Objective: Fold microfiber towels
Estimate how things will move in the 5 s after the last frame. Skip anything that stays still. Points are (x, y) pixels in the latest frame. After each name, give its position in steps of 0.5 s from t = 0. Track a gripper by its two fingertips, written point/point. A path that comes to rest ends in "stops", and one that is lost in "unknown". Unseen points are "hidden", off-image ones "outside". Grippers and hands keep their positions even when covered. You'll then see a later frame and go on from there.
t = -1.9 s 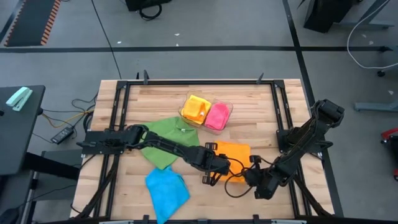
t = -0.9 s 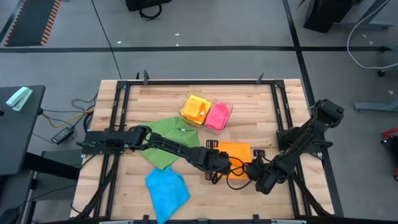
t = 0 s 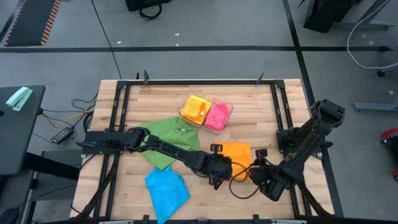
orange microfiber towel: (232, 161) (232, 161) (232, 161) (232, 162) (232, 162) (232, 163) (233, 169) (234, 173) stops
robot's left gripper: (223, 160)/(223, 165) (221, 157)/(221, 162) (222, 158)/(222, 163) (222, 160)/(222, 165) (220, 164)/(219, 170) (215, 162)/(214, 167) (218, 176)/(217, 181) (218, 177)/(217, 182) (218, 164)/(218, 170) (213, 153)/(212, 159) (224, 159)/(223, 165)
robot's right gripper: (251, 171)/(250, 165) (243, 178)/(242, 172) (248, 195)/(245, 189) (244, 185)/(241, 179) (245, 184)/(242, 176) (242, 180)/(240, 172) (243, 181)/(241, 173) (244, 181)/(242, 173) (249, 164)/(248, 155) (253, 155)/(253, 146) (253, 157)/(253, 149)

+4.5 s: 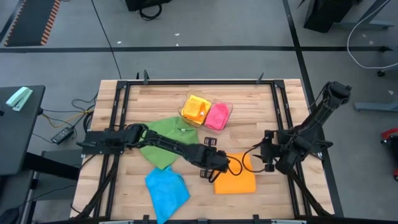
robot's left gripper: (213, 153)/(212, 159) (224, 159)/(223, 165) (221, 164)/(220, 168) (220, 165)/(220, 169) (219, 183)/(215, 190) (219, 181)/(214, 188) (219, 184)/(215, 190) (219, 183)/(217, 187) (218, 185)/(218, 185) (224, 185)/(224, 185) (226, 183)/(226, 184)
robot's right gripper: (253, 155)/(253, 146) (253, 157)/(253, 149) (247, 155)/(249, 147) (246, 168)/(244, 160) (249, 175)/(246, 166) (248, 174)/(246, 166) (249, 176)/(247, 167) (248, 178)/(246, 170) (248, 184)/(245, 176) (238, 195)/(235, 186) (235, 193)/(232, 182)

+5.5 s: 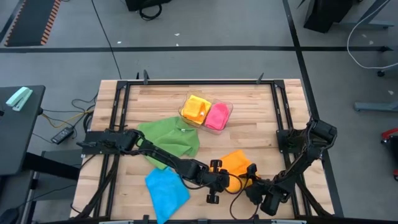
orange microfiber towel: (231, 173) (231, 174) (229, 175) (234, 180) (245, 192) (255, 199) (252, 199) (252, 198) stops
robot's left gripper: (225, 184)/(225, 185) (222, 187)/(222, 188) (220, 193)/(218, 199) (221, 188)/(219, 194) (216, 191)/(215, 195) stops
robot's right gripper: (241, 186)/(239, 176) (241, 183)/(239, 178) (242, 183)/(241, 182) (246, 187)/(245, 185) (261, 199)/(259, 198) (273, 208)/(271, 206) (263, 199)/(261, 198) (260, 196)/(259, 194) (261, 197)/(259, 192) (263, 196)/(260, 187) (264, 192)/(260, 181)

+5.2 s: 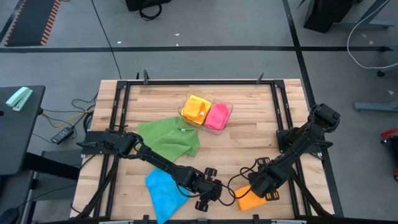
orange microfiber towel: (254, 195) (254, 195) (252, 194) (248, 191) (243, 184) (237, 176) (236, 172) stops
robot's left gripper: (215, 191)/(214, 194) (215, 192)/(214, 194) (215, 192)/(214, 194) (212, 193)/(212, 195) (211, 194)/(211, 196) (228, 180)/(227, 182) (228, 170)/(229, 176) stops
robot's right gripper: (266, 188)/(264, 177) (269, 188)/(266, 177) (261, 203)/(255, 192) (253, 195)/(249, 185) (233, 183)/(230, 173) (239, 178)/(235, 167) (245, 177)/(243, 166) (248, 173)/(247, 162) (242, 174)/(241, 163) (242, 175)/(242, 164) (244, 178)/(242, 167)

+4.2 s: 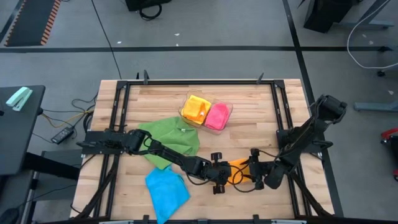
orange microfiber towel: (236, 171) (237, 171) (237, 172) (237, 172) (235, 172) (233, 159) (231, 159) (231, 159) (232, 164) (234, 168) (234, 171)
robot's left gripper: (227, 170)/(228, 175) (227, 170)/(228, 175) (227, 170)/(228, 175) (227, 185)/(227, 190) (219, 181)/(219, 184) (215, 163)/(216, 164) (215, 171)/(215, 173) (218, 176)/(218, 177) (218, 176)/(218, 177) (221, 182)/(221, 184) (223, 181)/(222, 182)
robot's right gripper: (241, 174)/(240, 164) (244, 177)/(243, 167) (244, 178)/(242, 167) (242, 174)/(241, 163) (242, 173)/(240, 162) (239, 167)/(239, 156) (236, 150)/(238, 140) (240, 143)/(243, 134) (246, 159)/(247, 150) (253, 188)/(250, 177) (249, 190)/(245, 180)

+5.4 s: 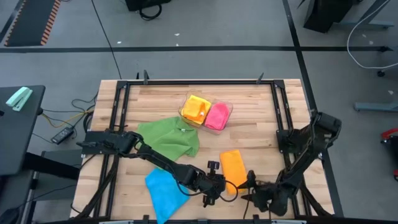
orange microfiber towel: (234, 171) (234, 171) (234, 170) (235, 171) (237, 175) (239, 179) (240, 183) (240, 184) (240, 182) stops
robot's left gripper: (222, 182)/(222, 183) (220, 183)/(220, 185) (220, 183)/(220, 185) (220, 184)/(220, 185) (219, 183)/(219, 184) (223, 184)/(223, 185) (234, 185)/(234, 186) (229, 184)/(229, 184) (229, 180)/(229, 181) (232, 183)/(232, 184) (235, 186)/(235, 187)
robot's right gripper: (241, 197)/(237, 187) (238, 193)/(235, 185) (238, 189)/(235, 182) (238, 187)/(238, 187) (249, 203)/(249, 202) (247, 199)/(246, 199) (246, 200)/(246, 199) (247, 200)/(246, 200) (245, 198)/(245, 198) stops

